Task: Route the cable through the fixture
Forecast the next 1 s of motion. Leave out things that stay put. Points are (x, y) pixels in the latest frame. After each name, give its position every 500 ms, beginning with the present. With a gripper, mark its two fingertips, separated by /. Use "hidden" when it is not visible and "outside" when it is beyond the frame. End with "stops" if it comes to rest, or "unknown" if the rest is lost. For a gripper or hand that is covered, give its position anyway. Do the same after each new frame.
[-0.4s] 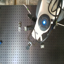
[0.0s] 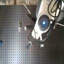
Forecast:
white cable: (41, 24) (39, 24) (38, 25)
robot's right gripper: (39, 27)/(39, 27) (36, 27)/(36, 26) (34, 27)/(35, 27)

